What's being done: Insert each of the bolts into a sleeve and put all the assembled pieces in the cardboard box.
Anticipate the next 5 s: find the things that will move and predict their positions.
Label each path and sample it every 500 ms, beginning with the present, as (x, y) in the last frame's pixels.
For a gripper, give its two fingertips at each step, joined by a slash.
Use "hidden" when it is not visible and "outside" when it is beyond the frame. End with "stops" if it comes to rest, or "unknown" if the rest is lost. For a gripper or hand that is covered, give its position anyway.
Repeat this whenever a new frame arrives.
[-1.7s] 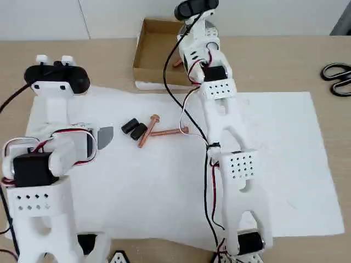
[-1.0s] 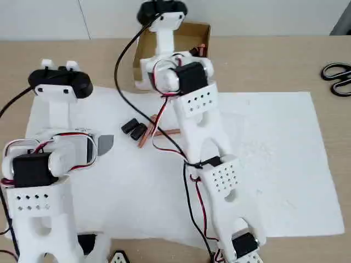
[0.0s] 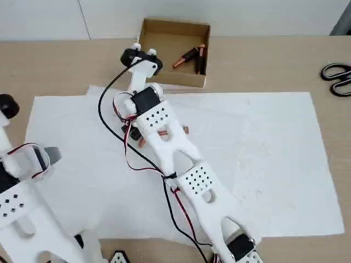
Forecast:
black sleeve: (130, 126) hidden hidden hidden (120, 121) (119, 122) (117, 123) hidden hidden hidden hidden
right gripper: (124, 115)/(144, 123) (119, 119)/(138, 126) (120, 126)/(138, 131) (123, 121)/(140, 129) (125, 118)/(142, 127) (124, 117)/(142, 127) (124, 111)/(143, 120) (117, 115)/(139, 118) (112, 124)/(133, 122) (112, 125)/(133, 122) (113, 126)/(128, 124)

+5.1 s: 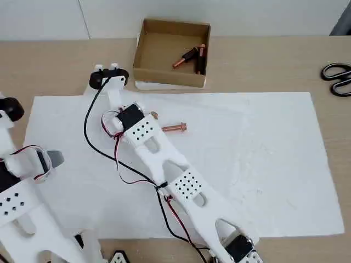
black sleeve: hidden hidden hidden hidden hidden (183, 109) (199, 129) (209, 142) (209, 145) (209, 145) (211, 144)
left gripper: (63, 156)/(30, 172) (63, 156)/(30, 172) (63, 156)/(30, 172) (63, 156)/(30, 172) (63, 156)/(30, 172) (74, 155)/(41, 167) (93, 152)/(58, 158) (105, 151)/(69, 153) stops
right gripper: (114, 127)/(127, 124) (115, 126)/(126, 124) (120, 118)/(131, 116) (145, 97)/(157, 97) (163, 93)/(174, 95) (178, 107)/(190, 108) (194, 126)/(206, 126) (203, 139)/(215, 139) stops

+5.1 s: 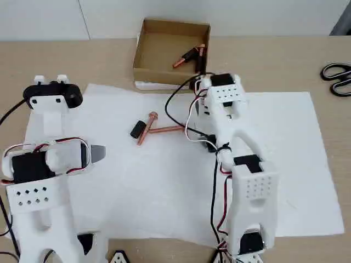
black sleeve: (212, 144) (229, 124) (220, 141) (217, 143) (216, 145) (217, 144) (220, 138) (226, 125) stops
left gripper: (105, 151)/(69, 153) (137, 137)/(103, 130) (140, 137)/(107, 129) (140, 137)/(107, 129) (140, 137)/(107, 129) (140, 137)/(107, 129) (144, 135)/(111, 127) (153, 130)/(122, 123) (163, 133)/(139, 116) (171, 134)/(152, 116) (175, 136)/(160, 119)
right gripper: (206, 141)/(217, 140) (223, 121)/(235, 122) (214, 138)/(226, 138) (212, 141)/(223, 140) (210, 142)/(222, 142) (211, 142)/(223, 141) (214, 135)/(226, 135) (220, 122)/(232, 122) stops

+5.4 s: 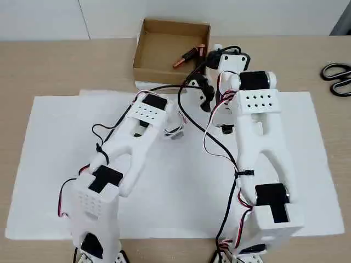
black sleeve: (227, 127) (227, 127) (227, 127) (227, 127) (227, 127) (226, 127) (226, 127) (225, 125) (225, 122) stops
copper bolt: hidden hidden hidden hidden hidden hidden hidden hidden hidden (151, 130) (130, 143)
left gripper: (175, 138)/(163, 122) (174, 130)/(163, 117) (174, 128)/(163, 116) (177, 131)/(165, 118) (178, 129)/(166, 118) (178, 127)/(167, 118) (178, 125)/(169, 118) (175, 123)/(167, 117) (169, 121)/(161, 116) (158, 123)/(150, 120) (137, 136)/(128, 134)
right gripper: (221, 124)/(233, 124) (221, 124)/(233, 124) (221, 124)/(233, 124) (221, 124)/(233, 124) (221, 124)/(232, 124) (221, 124)/(232, 124) (220, 124)/(232, 124) (220, 122)/(231, 122) (219, 119)/(231, 119) stops

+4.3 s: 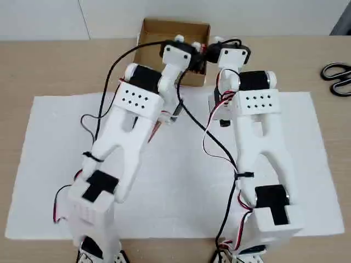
copper bolt: (157, 125) (137, 139) (115, 150) (104, 160) (109, 164) (111, 166) (111, 166) (111, 167) (112, 168) (113, 170) (113, 160)
left gripper: (165, 119)/(157, 115) (144, 132)/(135, 129) (121, 143)/(113, 141) (110, 150)/(101, 148) (114, 155)/(105, 154) (116, 156)/(107, 155) (116, 157)/(107, 155) (116, 158)/(107, 156) (117, 159)/(108, 158) (119, 160)/(108, 158) (119, 150)/(109, 149)

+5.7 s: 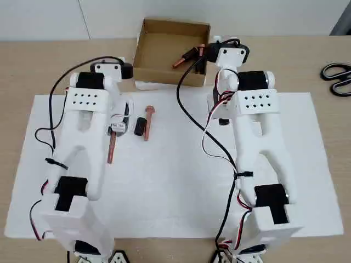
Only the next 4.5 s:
black sleeve: (224, 118) hidden (242, 131) (239, 149) (226, 151) (211, 148) (199, 140) (198, 139) (199, 140) (199, 142)
copper bolt: (112, 144) (108, 127) (100, 138) (99, 135) (125, 109) (155, 97) (177, 95) (179, 99) (190, 105) (193, 107)
left gripper: (118, 134)/(110, 133) (113, 115)/(104, 114) (106, 122)/(97, 121) (106, 118)/(97, 117) (131, 102)/(121, 99) (161, 93)/(150, 89) (184, 91)/(172, 87) (186, 94)/(174, 91) (197, 100)/(186, 95) (201, 102)/(189, 98)
right gripper: (218, 116)/(229, 116) (232, 102)/(245, 100) (234, 133)/(249, 127) (230, 151)/(246, 145) (217, 152)/(232, 147) (203, 149)/(218, 143) (191, 141)/(206, 135) (190, 139)/(205, 133) (191, 140)/(206, 134) (191, 142)/(206, 135)

